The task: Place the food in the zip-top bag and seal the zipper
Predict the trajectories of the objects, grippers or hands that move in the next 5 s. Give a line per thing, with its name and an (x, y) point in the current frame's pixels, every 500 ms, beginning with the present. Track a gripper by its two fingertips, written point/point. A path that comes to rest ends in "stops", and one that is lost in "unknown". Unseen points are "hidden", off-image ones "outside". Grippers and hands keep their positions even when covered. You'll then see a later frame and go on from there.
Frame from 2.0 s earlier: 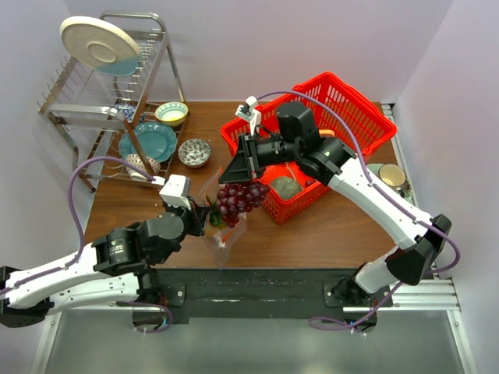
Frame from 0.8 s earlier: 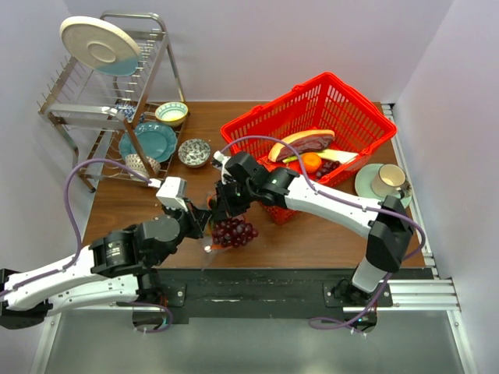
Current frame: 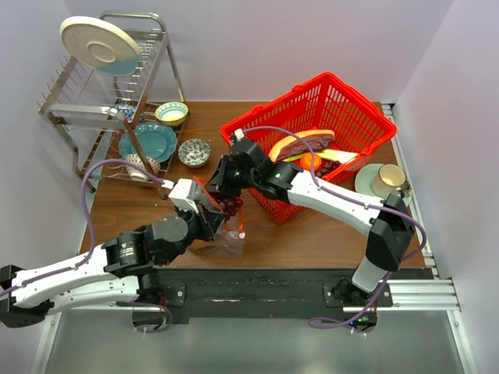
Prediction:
clear zip-top bag: (217, 224) (205, 251) (202, 249) (203, 249) (206, 245) (210, 239) (213, 238) (207, 244) (216, 236) (215, 226) (211, 223)
dark red grape bunch: (227, 209) (224, 220) (232, 223) (236, 227) (237, 227) (238, 230) (241, 230) (241, 227) (248, 230) (248, 226) (246, 218)
toy pineapple: (198, 236) (195, 264) (189, 256) (189, 252) (193, 247) (200, 237) (203, 234) (193, 245) (209, 235) (213, 219) (205, 218)
robot's left gripper: (224, 213)/(224, 213) (210, 209)/(210, 209) (212, 212)/(212, 212) (215, 213)/(215, 213) (217, 210)/(217, 210) (218, 209)/(218, 209) (219, 208)/(219, 208) (220, 209)/(220, 209) (222, 209)/(222, 209) (222, 198)/(222, 198) (224, 190)/(224, 190)
robot's right gripper: (204, 191)/(205, 191) (195, 205)/(207, 209) (204, 184)/(220, 184) (240, 212)/(254, 207) (266, 220)/(266, 220) (243, 234)/(260, 224) (236, 234)/(257, 222) (239, 230)/(264, 220) (245, 222)/(268, 213) (272, 214)/(273, 214) (266, 222)/(271, 220)

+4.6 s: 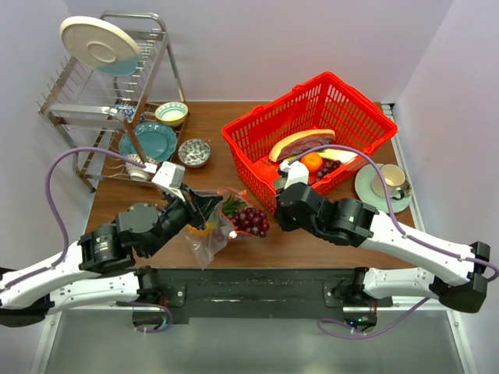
clear zip-top bag: (217, 224) (209, 222) (202, 220) (195, 214) (197, 209) (225, 209) (227, 221) (233, 222) (236, 213) (237, 214) (231, 209)
dark red grape bunch: (249, 221) (245, 217) (240, 213) (236, 215) (233, 217) (236, 215) (237, 227) (243, 226) (246, 214) (244, 228) (238, 223)
toy pineapple: (213, 218) (203, 217) (193, 217) (180, 206) (179, 197) (219, 207) (221, 215) (225, 215) (227, 199) (231, 203) (226, 199)
robot's left gripper: (222, 195)/(222, 195) (224, 187)/(224, 187) (225, 186)/(225, 186) (228, 186)/(228, 186) (225, 184)/(225, 184) (220, 204)/(220, 204) (220, 216)/(220, 216) (223, 222)/(223, 222) (234, 224)/(234, 224) (234, 225)/(234, 225) (224, 202)/(224, 202)
robot's right gripper: (275, 214)/(277, 213) (260, 225)/(266, 223) (253, 215)/(261, 214) (237, 214)/(246, 213) (239, 216)/(239, 216) (246, 192)/(246, 192) (249, 211)/(249, 211) (253, 205)/(253, 205) (245, 193)/(247, 192) (248, 193)/(248, 193) (247, 166)/(247, 166)

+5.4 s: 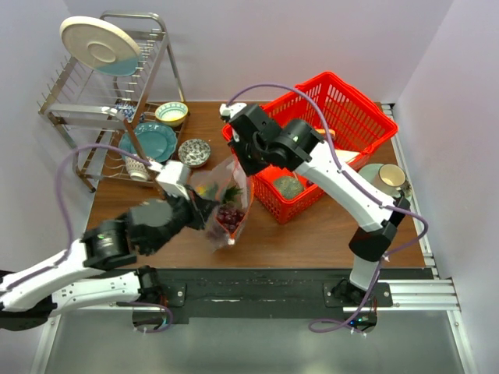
clear zip-top bag: (223, 202) (233, 213) (238, 204) (239, 215) (240, 223) stops
dark red grape bunch: (229, 218) (229, 237) (236, 222) (230, 229) (229, 232) (232, 234) (235, 235) stops
toy pineapple: (217, 192) (227, 212) (235, 198) (239, 210) (241, 219) (242, 217) (245, 215) stops
orange fruit: hidden hidden hidden (316, 159) (316, 159) (316, 159) (316, 159) (316, 159) (305, 141) (288, 135) (260, 201)
robot's left gripper: (218, 201)/(218, 201) (217, 195)/(217, 195) (224, 209)/(224, 209) (224, 197)/(224, 197) (224, 195)/(224, 195) (226, 197)/(226, 197) (232, 199)/(232, 199) (231, 200)/(231, 200) (231, 202)/(231, 202) (231, 201)/(231, 201) (232, 198)/(232, 198)
robot's right gripper: (246, 165)/(246, 165) (257, 180)/(257, 180) (251, 176)/(252, 175) (280, 139)/(297, 137) (309, 136)/(338, 140) (313, 144)/(340, 147) (310, 157)/(335, 157) (308, 165)/(326, 165) (310, 136)/(329, 137) (278, 145)/(292, 141) (253, 225)/(258, 213)

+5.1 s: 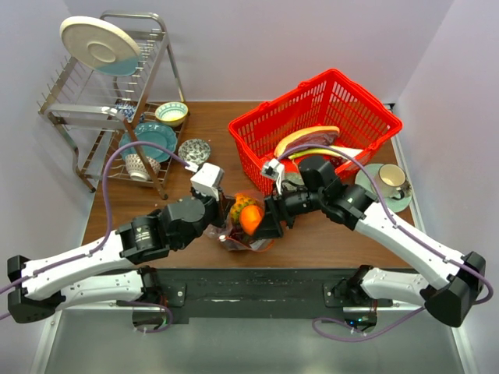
orange fruit: (252, 219) (241, 200) (228, 200) (222, 211) (224, 214) (223, 215) (224, 215) (224, 215) (225, 215) (226, 215) (233, 214)
dark red grape bunch: hidden (329, 168) hidden hidden (329, 168) (329, 168) (329, 168) (323, 159) (312, 143) (290, 141) (265, 178)
robot's left gripper: (233, 198)/(233, 198) (234, 199)/(234, 199) (225, 199)/(225, 199) (221, 199)/(221, 199) (222, 200)/(222, 200) (224, 200)/(224, 200) (225, 201)/(225, 201) (226, 202)/(226, 202) (228, 203)/(228, 203) (228, 203)/(228, 203) (235, 198)/(235, 198)
robot's right gripper: (253, 235)/(259, 223) (239, 213)/(252, 204) (224, 203)/(242, 192) (260, 149)/(284, 140) (299, 145)/(327, 138) (315, 162)/(340, 159) (315, 170)/(339, 168) (322, 176)/(335, 175) (320, 148)/(322, 148) (291, 127)/(293, 127) (264, 185)/(264, 183)

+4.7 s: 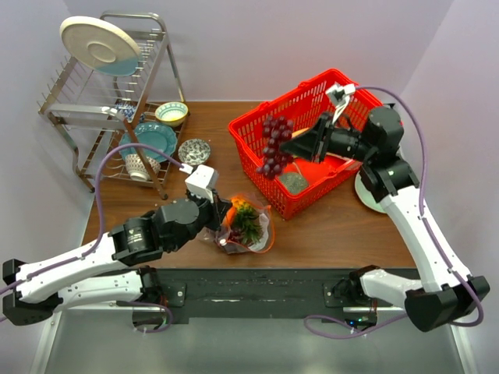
dark red grape bunch: (234, 238) (242, 239) (226, 235) (231, 235) (243, 241) (238, 239) (239, 238) (240, 236) (231, 235) (228, 234) (224, 236)
orange fruit: (227, 215) (238, 213) (229, 213) (231, 211) (236, 212) (238, 209) (237, 209) (234, 209) (224, 213) (222, 213) (219, 215)
dark red grape bunch: (275, 146) (255, 207) (261, 208) (255, 215) (258, 216) (257, 223) (257, 223) (253, 222) (253, 220) (251, 218) (248, 220)
robot's left gripper: (230, 202)/(230, 202) (238, 195)/(238, 195) (243, 191)/(243, 191) (244, 192)/(244, 192) (240, 191)/(240, 191) (245, 191)/(245, 191) (246, 192)/(246, 192) (247, 196)/(247, 196) (241, 195)/(241, 195) (236, 194)/(236, 194) (232, 195)/(232, 195)
robot's right gripper: (280, 146)/(281, 144) (261, 203)/(261, 202) (265, 217)/(265, 216) (254, 224)/(255, 222) (257, 224)/(257, 222) (259, 229)/(260, 226) (259, 231)/(259, 229) (252, 227)/(255, 224) (257, 215)/(269, 204) (271, 226)/(280, 220) (271, 227)/(275, 225)

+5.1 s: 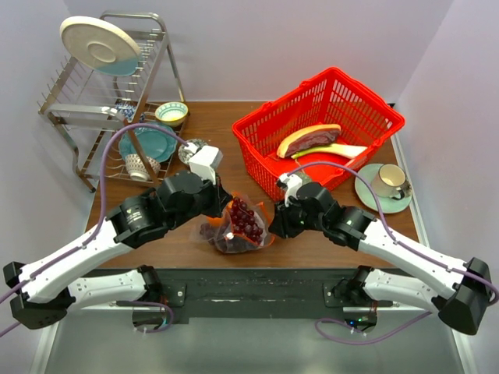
clear zip-top bag: (236, 224) (245, 208) (223, 208) (242, 214) (243, 213) (245, 207) (244, 207) (245, 208) (245, 209) (242, 210) (233, 205)
dark red grape bunch: (222, 237) (249, 233) (203, 231) (243, 238) (244, 236) (246, 234) (246, 233) (246, 233) (246, 233) (246, 233) (236, 228)
toy pineapple: (239, 214) (246, 202) (223, 203) (241, 205) (240, 205) (241, 204) (240, 205) (240, 205) (237, 206) (231, 210) (223, 200)
orange fruit: (218, 216) (229, 217) (198, 215) (227, 223) (229, 221) (231, 218) hidden (236, 230) (234, 230) (234, 229) (216, 218)
dark red grape bunch: (246, 221) (245, 208) (232, 209) (246, 207) (251, 206) (250, 205) (249, 207) (249, 208) (249, 208) (252, 207) (238, 203)
robot's left gripper: (230, 196)/(230, 196) (225, 198)/(225, 198) (223, 192)/(223, 192) (231, 198)/(231, 198) (234, 187)/(259, 199) (249, 217)/(267, 242) (247, 228)/(267, 247) (217, 221)/(242, 227) (217, 202)/(237, 204) (231, 189)/(232, 189) (214, 170)/(214, 170)
robot's right gripper: (270, 228)/(273, 226) (261, 194)/(261, 194) (255, 197)/(255, 197) (250, 190)/(250, 190) (256, 177)/(256, 177) (257, 175)/(257, 175) (255, 174)/(255, 174) (254, 175)/(254, 175) (253, 175)/(253, 175) (253, 178)/(253, 178) (253, 183)/(253, 183)

